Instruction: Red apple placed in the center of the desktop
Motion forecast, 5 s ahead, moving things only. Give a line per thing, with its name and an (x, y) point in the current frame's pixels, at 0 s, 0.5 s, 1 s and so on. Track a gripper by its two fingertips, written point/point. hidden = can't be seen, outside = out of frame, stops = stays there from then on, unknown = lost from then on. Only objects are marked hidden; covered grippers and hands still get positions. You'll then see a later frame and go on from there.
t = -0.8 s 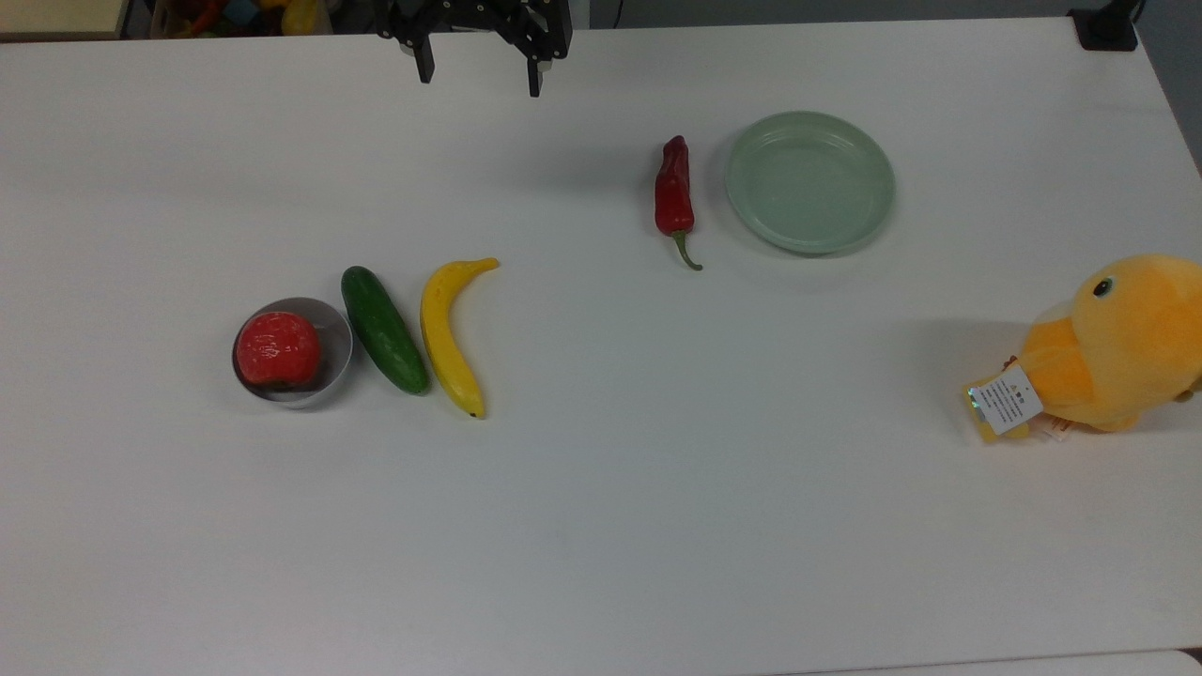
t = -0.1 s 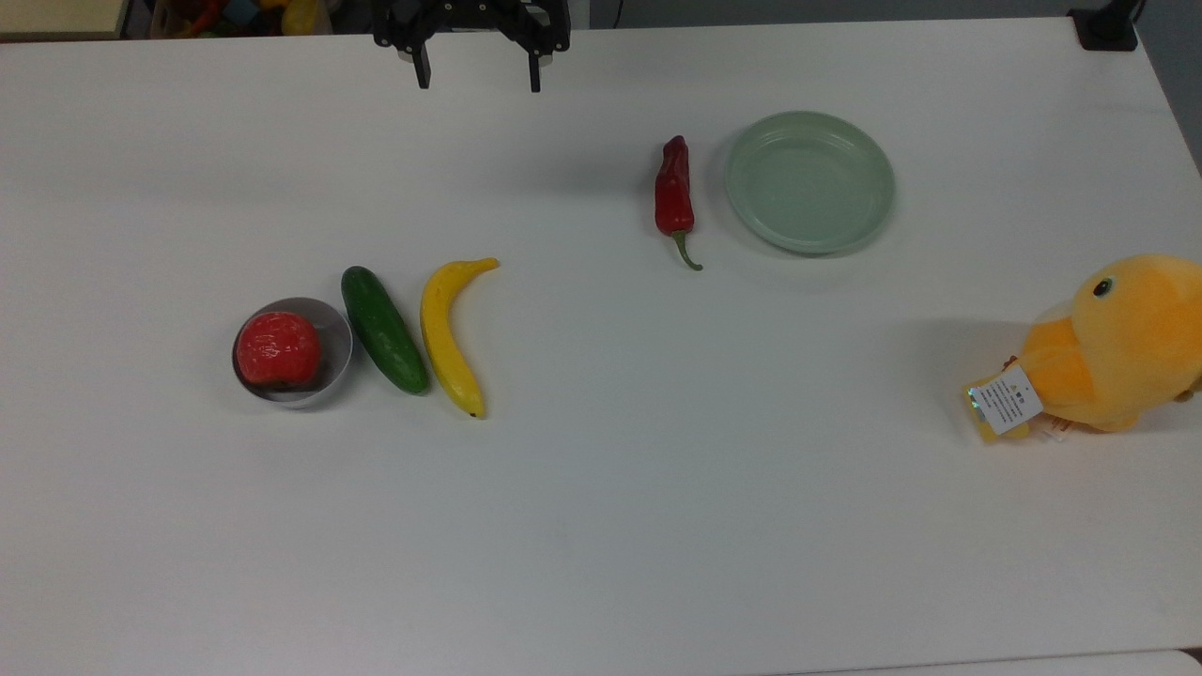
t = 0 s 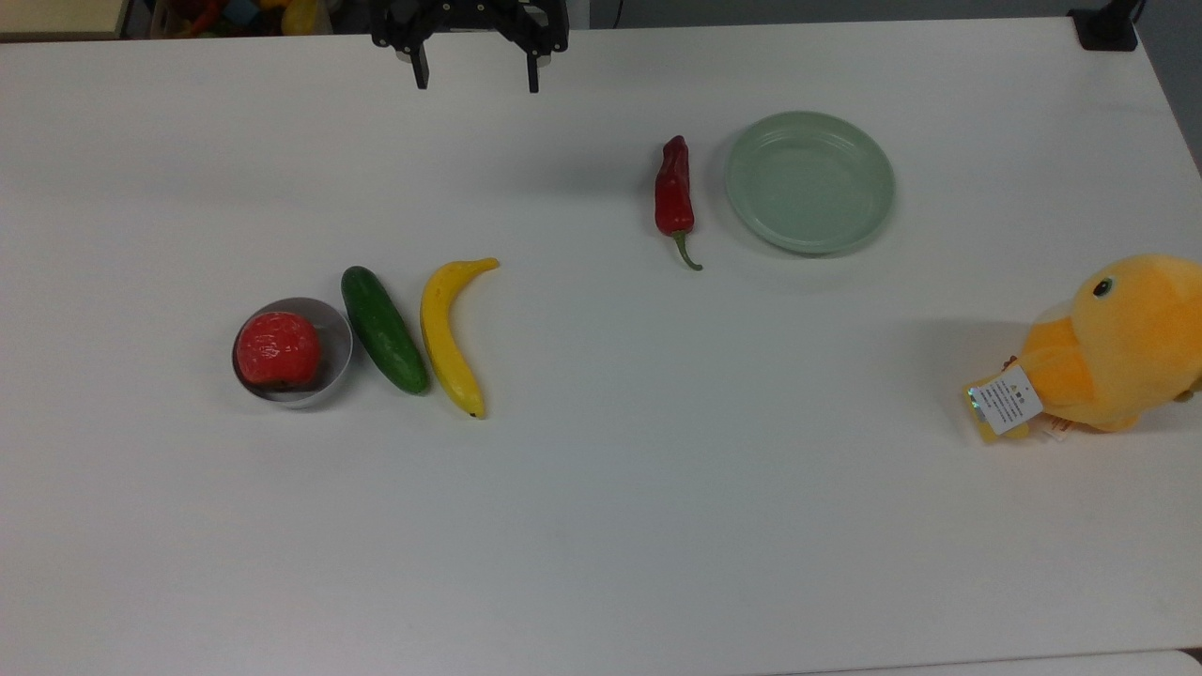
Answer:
red apple: (278, 351) (278, 351) (278, 351) (278, 351) (278, 351) (278, 351) (273, 350) (269, 347) (282, 328) (372, 247) (497, 222)
gripper: (424, 83)/(523, 85) (383, 144)/(481, 152) (297, 216)/(392, 233) (232, 283)/(321, 307) (240, 312)/(326, 334) (226, 327)/(312, 349) (235, 341)/(302, 358) (236, 341)/(303, 358) (229, 316)/(300, 334) (331, 234)/(405, 246) (481, 208)/(547, 208)

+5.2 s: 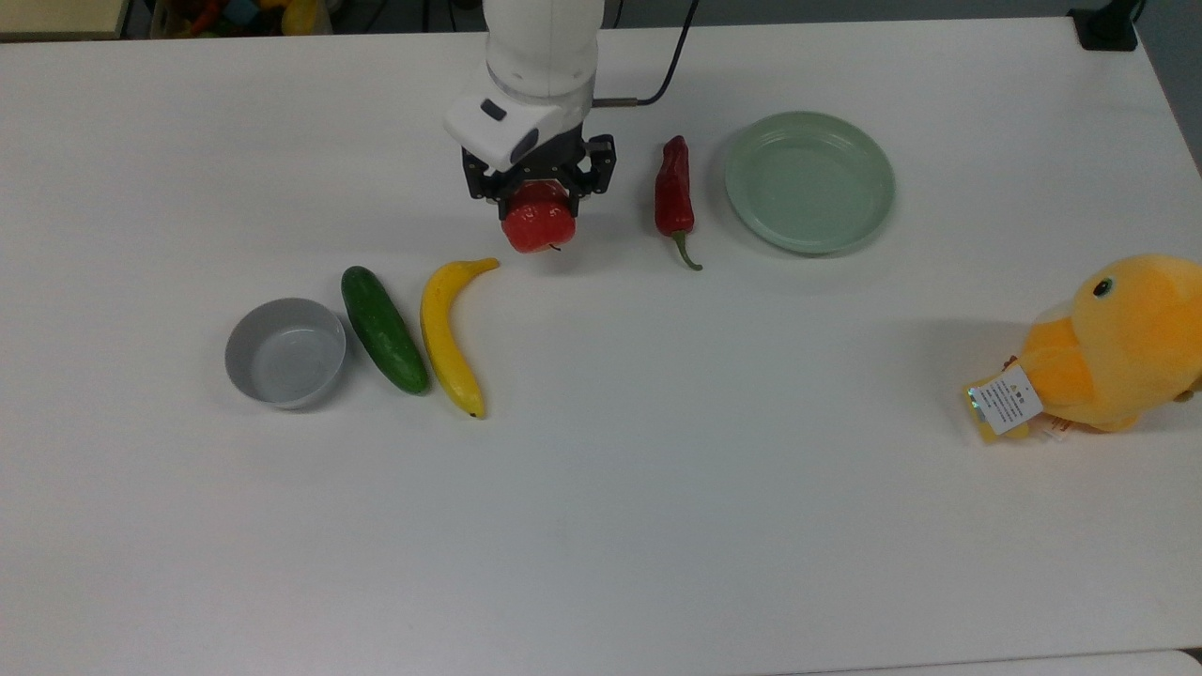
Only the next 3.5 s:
gripper: (504, 218)/(568, 216) (528, 236)/(587, 232) (521, 237)/(598, 230) (492, 230)/(574, 225) (368, 108)/(464, 117) (326, 52)/(419, 66) (398, 84)/(494, 92) (422, 96)/(519, 102)

